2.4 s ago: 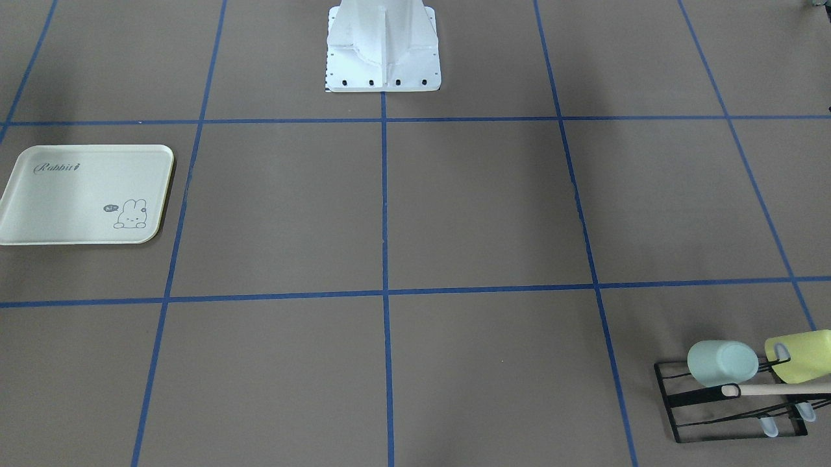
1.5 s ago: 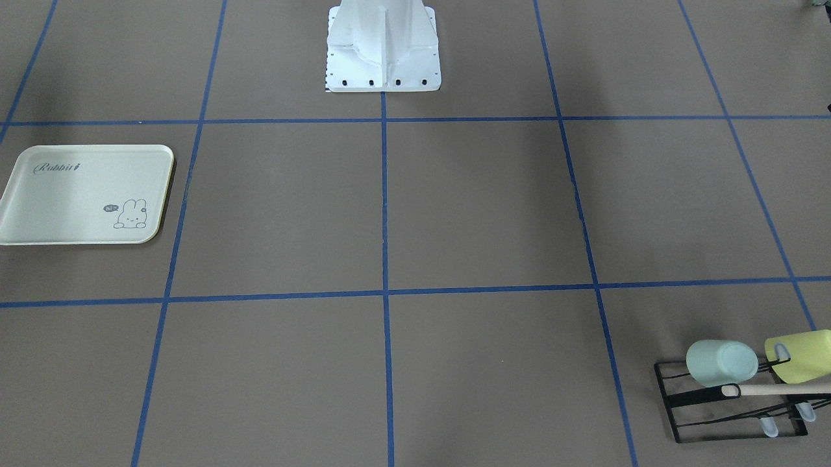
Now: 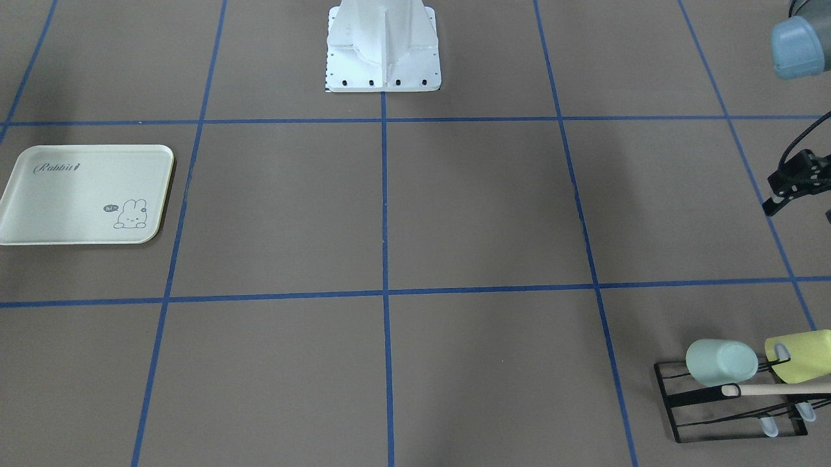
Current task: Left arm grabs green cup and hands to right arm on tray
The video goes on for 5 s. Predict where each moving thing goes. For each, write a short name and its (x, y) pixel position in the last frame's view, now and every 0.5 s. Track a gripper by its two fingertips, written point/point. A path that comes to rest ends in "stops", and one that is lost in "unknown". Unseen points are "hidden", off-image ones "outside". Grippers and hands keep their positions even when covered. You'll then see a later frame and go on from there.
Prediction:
robot's left gripper: (826, 220)/(768, 211) (784, 280)/(723, 271) (778, 324)/(714, 317) (775, 346)/(711, 341) (775, 347)/(713, 345) (764, 352)/(706, 353) (759, 352)/(703, 353) (761, 352)/(704, 354) (760, 355)/(704, 357) (761, 361)/(706, 364) (757, 364)/(705, 367)

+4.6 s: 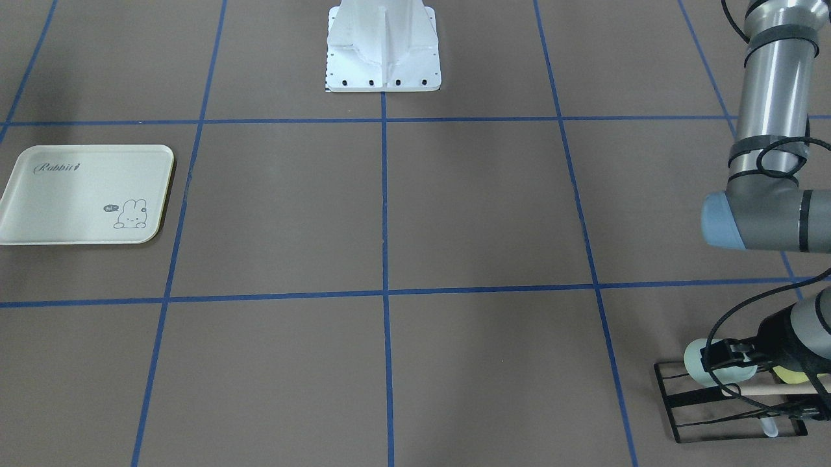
pale green cup: (722, 362) (718, 361) (724, 360) (731, 359) (686, 323) (642, 288) (596, 251) (485, 183) (423, 136) (380, 91) (373, 58)
robot's left gripper: (760, 362)/(706, 365) (754, 365)/(706, 368) (750, 368)/(712, 371) (768, 366)/(730, 369) (796, 358)/(756, 362) (791, 332)/(749, 337) (638, 254)/(601, 258) (509, 179)/(475, 177) (458, 141)/(433, 134) (407, 96)/(393, 89) (378, 45)/(368, 36)
robot's right gripper: outside outside outside outside outside outside outside (64, 167)/(22, 184) (174, 143)/(142, 166) (242, 92)/(214, 125) (274, 35)/(250, 79)

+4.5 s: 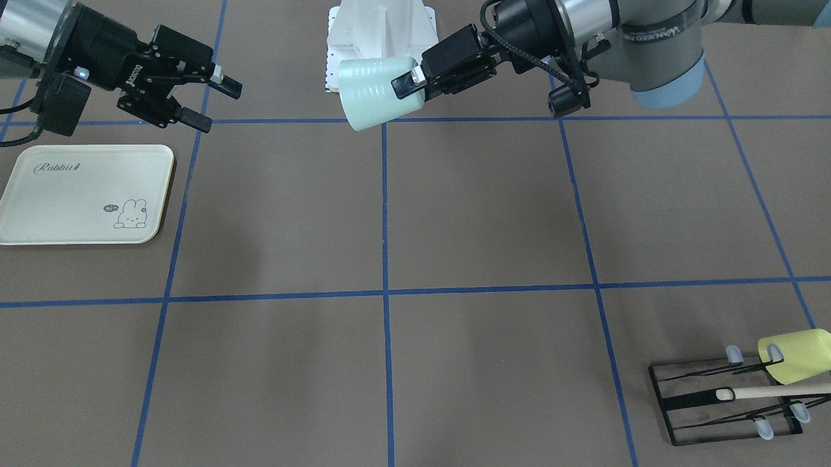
pale green cup: (380, 92) (373, 59) (366, 25) (367, 15) (365, 11) (356, 9) (344, 8) (323, 10) (302, 12) (261, 33) (175, 98)
robot's left gripper: (408, 98)/(394, 90) (379, 47)/(368, 38) (384, 28)/(379, 18) (393, 20)/(393, 9) (384, 19)/(383, 10) (376, 16)/(373, 7) (366, 12)/(365, 3) (362, 13)/(360, 5) (376, 9)/outside (405, 34)/(407, 16) (430, 76)/(419, 54)
robot's right gripper: (240, 94)/(212, 127) (274, 37)/(249, 80) (297, 4)/(290, 55) outside/(309, 48) outside/(317, 47) outside/(321, 42) outside/(328, 21) (328, 2)/(328, 8) (314, 3)/(315, 5) (256, 48)/(256, 50) (160, 124)/(160, 125)

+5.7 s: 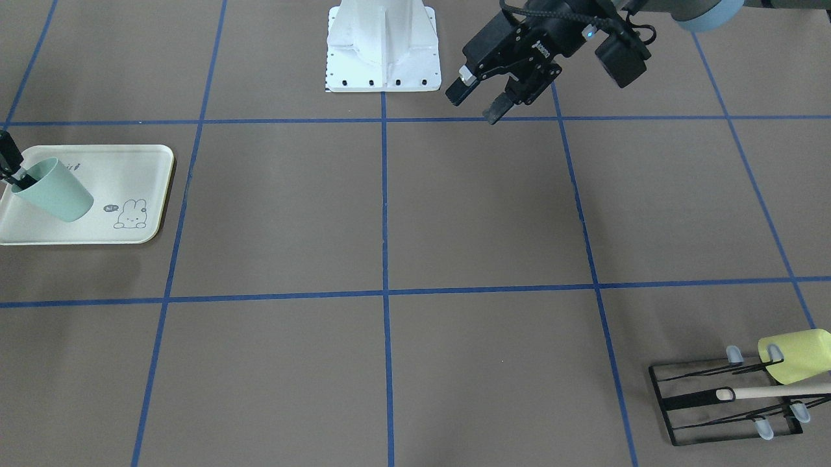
pale green cup: (55, 189) (59, 185) (64, 181) stops
robot's left gripper: (486, 120)/(452, 101) (531, 133)/(486, 124) (547, 122)/(499, 116) (547, 120)/(499, 114) (547, 119)/(499, 113) (577, 128)/(525, 124) (674, 127)/(617, 119) outside/(777, 122) outside outside outside
robot's right gripper: (39, 191)/(38, 192) (21, 193)/(19, 193) (42, 184)/(40, 184) (49, 184)/(47, 184) (57, 180)/(33, 185) (31, 168)/outside outside outside outside outside outside

